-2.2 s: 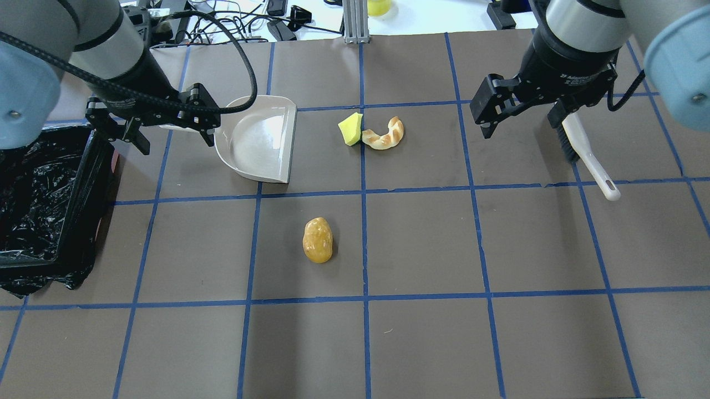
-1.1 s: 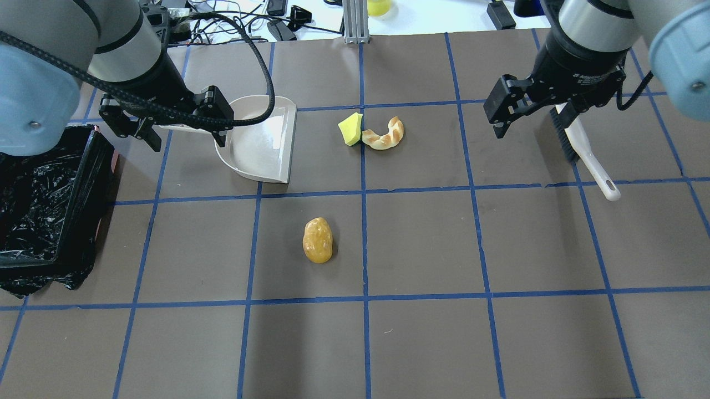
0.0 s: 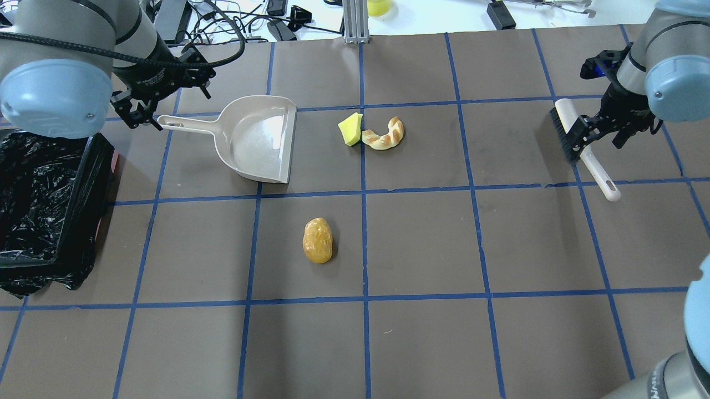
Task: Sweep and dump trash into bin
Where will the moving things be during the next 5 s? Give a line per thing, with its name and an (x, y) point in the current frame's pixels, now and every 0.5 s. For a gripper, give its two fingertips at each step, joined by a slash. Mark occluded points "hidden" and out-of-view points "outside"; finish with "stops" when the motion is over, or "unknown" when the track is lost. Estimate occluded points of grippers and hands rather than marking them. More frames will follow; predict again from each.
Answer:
white hand brush with black bristles: (584, 146) (584, 146) (584, 146) (583, 145) (579, 140) (551, 130) (494, 144) (450, 145) (402, 145) (341, 142) (293, 139)
yellow sponge piece: (351, 129) (351, 129) (351, 129) (351, 129) (351, 129) (351, 129) (351, 129) (351, 129) (346, 130) (300, 141) (247, 156)
curved croissant: (385, 136) (385, 136) (385, 136) (385, 136) (385, 136) (385, 136) (385, 136) (385, 136) (375, 137) (325, 138) (280, 136)
robot's left gripper: (162, 126)/(207, 98) (155, 122)/(189, 89) (166, 115)/(193, 81) (174, 117)/(194, 83) (170, 125)/(191, 94) (169, 136)/(188, 108) (175, 142)/(191, 113) (178, 144)/(192, 115) (182, 139)/(190, 121) stops
robot's right gripper: (574, 155)/(615, 146) (586, 181)/(626, 174) (585, 189)/(622, 182) (596, 188)/(608, 186) (597, 180)/(608, 178) (564, 174)/(577, 172) (499, 186)/(512, 184) (432, 186)/(445, 187) (384, 186)/(396, 187) (326, 183)/(338, 184) (292, 181)/(304, 181)

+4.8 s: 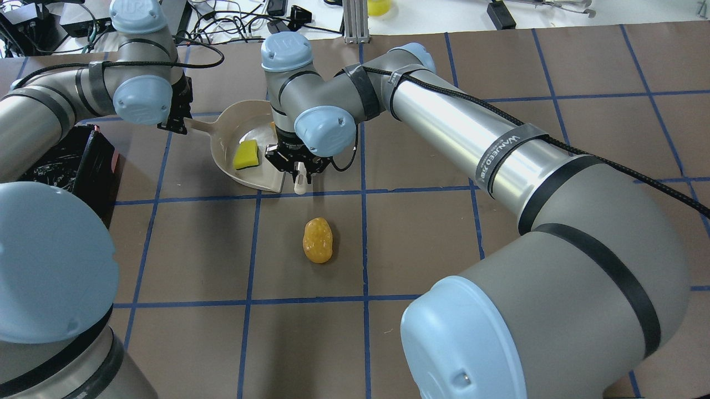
beige dustpan: (246, 143) (247, 143) (247, 143) (245, 156) (241, 180) (234, 207) (232, 217) (233, 219) (234, 218) (233, 214) (237, 209)
white hand brush with black bristles: (300, 140) (285, 137) (294, 133) (317, 164) (358, 228) (359, 275) (334, 275) (312, 264) (298, 248) (289, 229) (306, 207)
yellow sponge piece: (246, 155) (247, 157) (247, 156) (244, 169) (239, 193) (231, 222) (230, 231) (233, 232) (231, 230) (226, 224) (225, 217)
curved croissant: (280, 136) hidden (268, 135) (268, 148) (267, 172) (261, 199) hidden hidden hidden hidden hidden
robot's left gripper: (183, 133)/(187, 122) (186, 135)/(190, 124) (185, 134)/(189, 123) (179, 139)/(184, 128) (172, 164)/(177, 152) (162, 198)/(167, 185) (160, 214)/(165, 200) (162, 215)/(167, 202) (163, 214)/(167, 201) (163, 212)/(167, 199) (164, 206)/(168, 192)
robot's right gripper: (299, 181)/(310, 181) (278, 178)/(289, 180) (295, 177)/(307, 178) (335, 209)/(349, 209) (372, 273)/(386, 274) (359, 317)/(373, 320) (328, 334)/(342, 336) (304, 318)/(318, 321) (266, 290)/(279, 292) (251, 276)/(263, 277) (297, 249)/(310, 250)

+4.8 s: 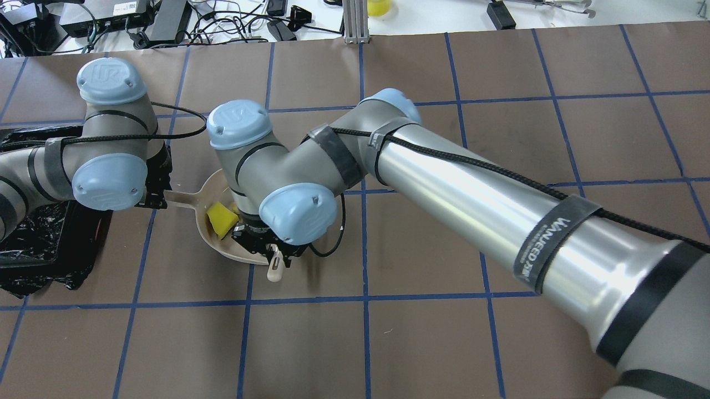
beige dustpan: (233, 212) (245, 205) (249, 202) (248, 202) (249, 206) (242, 207) stops
white hand brush with black bristles: (284, 216) (352, 188) (397, 188) (434, 203) (422, 237) (395, 250) (376, 247) (319, 234) (285, 226) (268, 220) (269, 215)
yellow sponge piece: (222, 219) (232, 213) (236, 211) (236, 211) (237, 214) (230, 214) (227, 214) (228, 213) (226, 213) (224, 213) (229, 207)
orange-brown potato: hidden (364, 221) (384, 224) (389, 225) (390, 225) (372, 227) hidden hidden hidden hidden (240, 224)
robot's left gripper: (163, 208)/(167, 194) (175, 202)/(179, 188) (178, 200)/(181, 187) (178, 200)/(181, 187) (180, 204)/(183, 191) (171, 202)/(175, 189) stops
robot's right gripper: (276, 262)/(289, 264) (358, 223)/(372, 224) (388, 231)/(402, 232) (440, 251)/(454, 249) (424, 285)/(438, 286) (392, 297)/(406, 299) (355, 289)/(368, 290) (305, 278)/(317, 280) (263, 270)/(276, 273) (244, 265)/(256, 267) (256, 263)/(268, 265)

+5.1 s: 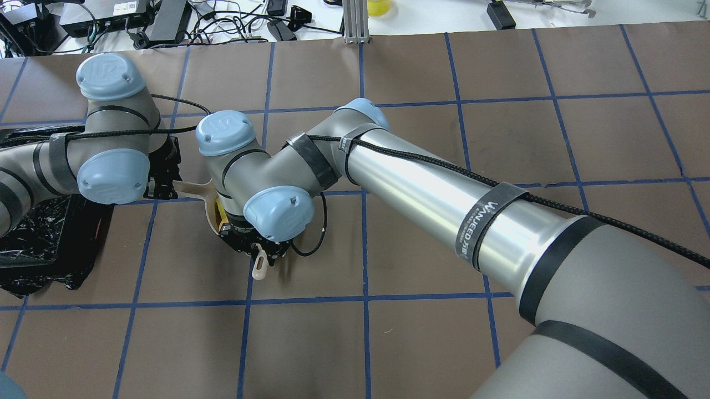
beige dustpan: (242, 203) (250, 200) (262, 188) (248, 164) (211, 151) (145, 157) (58, 179) (11, 184) (1, 180) (3, 173) (5, 159)
white hand brush with black bristles: (271, 214) (295, 199) (360, 160) (447, 124) (509, 116) (546, 120) (565, 131) (573, 134) stops
yellow sponge piece: (229, 207) (237, 203) (249, 192) (230, 170) (194, 155) (128, 158) (39, 174) hidden hidden hidden hidden
curved croissant: hidden hidden (272, 170) (255, 146) (223, 132) (159, 136) (72, 155) (26, 158) (16, 156) stops
orange-brown potato: (240, 224) (249, 223) (261, 210) (245, 185) (208, 172) (138, 179) (43, 201) (4, 215) (23, 222) (57, 228) (55, 229)
robot's left gripper: (174, 198)/(177, 185) (182, 198)/(186, 185) (192, 189)/(196, 176) (173, 167)/(176, 153) (111, 146)/(116, 132) (36, 154)/(44, 139) outside outside outside outside outside
robot's right gripper: (260, 262)/(272, 263) (284, 250)/(297, 251) (356, 208)/(370, 208) (448, 165)/(462, 164) (548, 158)/(561, 158) (588, 165)/(601, 164) (582, 172)/(595, 171) (581, 179)/(594, 178) (580, 167)/(606, 164) (591, 135)/(639, 130) (613, 97)/(671, 90)

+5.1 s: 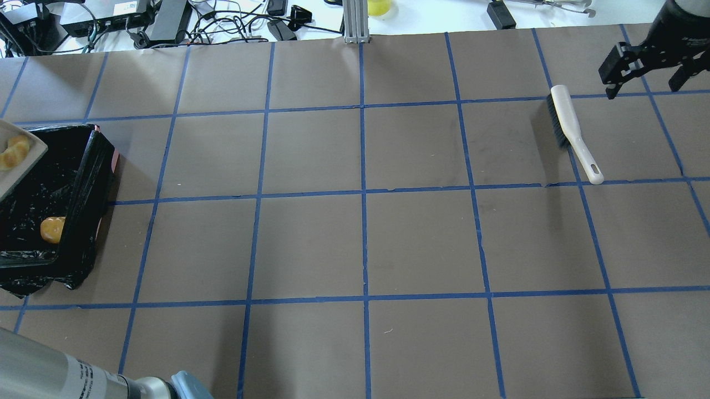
beige dustpan: (6, 155) (7, 139) (5, 136) (6, 133) (8, 129) (14, 129) (42, 139) (129, 145) (177, 143) (220, 141) (244, 137)
yellow sponge piece: hidden hidden hidden (22, 171) (65, 169) (72, 157) (72, 157) hidden (72, 157) stops
robot's left gripper: outside outside outside outside outside outside outside (45, 112)/(55, 97) (112, 125)/(118, 111) (154, 129)/(158, 116) (178, 130)/(181, 118)
robot's right gripper: (604, 93)/(663, 87) (528, 90)/(589, 93) (501, 88)/(561, 95) (494, 72)/(553, 81) stops

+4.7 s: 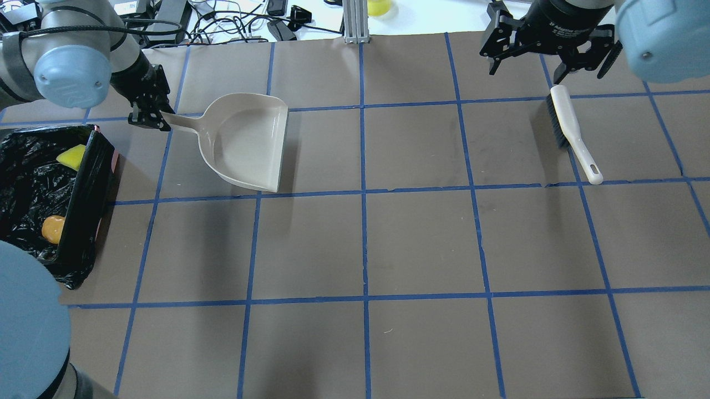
robot's left gripper: (169, 131)/(172, 118) (183, 128)/(186, 116) (187, 127)/(190, 115) (182, 128)/(185, 117) (182, 132)/(185, 120) (182, 130)/(185, 119) (184, 133)/(187, 122) (184, 137)/(187, 126) (184, 139)/(188, 128) (182, 140)/(186, 128) (178, 139)/(185, 115)
robot's right gripper: (494, 70)/(553, 79) (494, 71)/(553, 79) (495, 72)/(554, 79) (495, 72)/(554, 80) (495, 73)/(554, 80) (493, 73)/(551, 81) (490, 78)/(548, 85) (485, 79)/(543, 87) stops

